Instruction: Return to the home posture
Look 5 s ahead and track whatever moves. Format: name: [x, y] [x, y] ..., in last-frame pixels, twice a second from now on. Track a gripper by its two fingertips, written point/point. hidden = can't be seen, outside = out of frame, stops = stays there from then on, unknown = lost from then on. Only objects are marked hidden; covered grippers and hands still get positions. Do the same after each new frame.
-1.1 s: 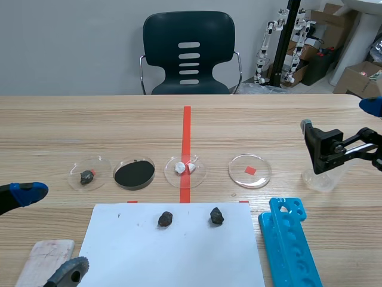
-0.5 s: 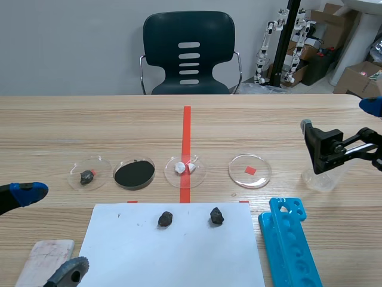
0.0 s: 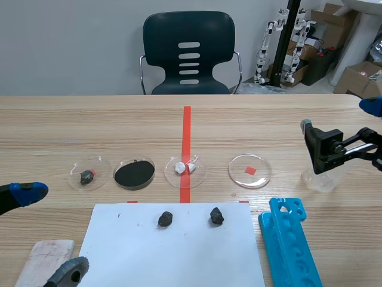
left gripper: [45, 189]/[84, 262] [45, 189]/[84, 262] [38, 180]/[76, 254] [29, 171]/[72, 247] [19, 163]/[70, 240] [20, 156]/[74, 227] [29, 150]/[82, 209] stops
right gripper: [361, 104]/[306, 123] [368, 79]/[307, 97] [348, 100]/[287, 125] [331, 118]/[268, 152] [313, 134]/[249, 177] [307, 143]/[243, 191] [309, 145]/[246, 196] [313, 150]/[247, 205] [314, 154]/[248, 212] [315, 159]/[248, 219] [315, 162]/[248, 221]

